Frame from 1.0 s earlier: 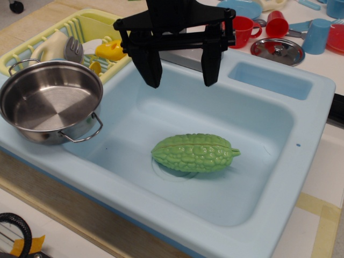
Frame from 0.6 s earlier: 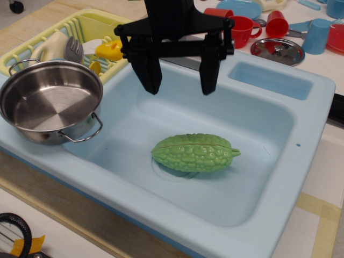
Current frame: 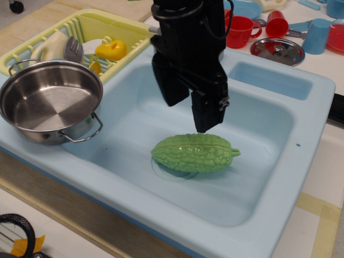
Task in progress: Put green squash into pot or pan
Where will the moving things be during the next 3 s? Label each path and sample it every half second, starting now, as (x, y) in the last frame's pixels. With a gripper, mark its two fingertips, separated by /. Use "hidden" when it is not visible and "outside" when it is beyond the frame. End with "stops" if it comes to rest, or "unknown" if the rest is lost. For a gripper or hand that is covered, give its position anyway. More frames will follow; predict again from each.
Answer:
green bumpy squash: (193, 153) (193, 153) (193, 152) (195, 134) (152, 78) (82, 54) (55, 98)
black robot gripper: (173, 104)/(205, 131) (188, 117)/(203, 151) (196, 140)/(207, 170) (200, 123)/(211, 152) (162, 72)/(173, 99) (97, 50)/(107, 75) (62, 53)/(69, 81)

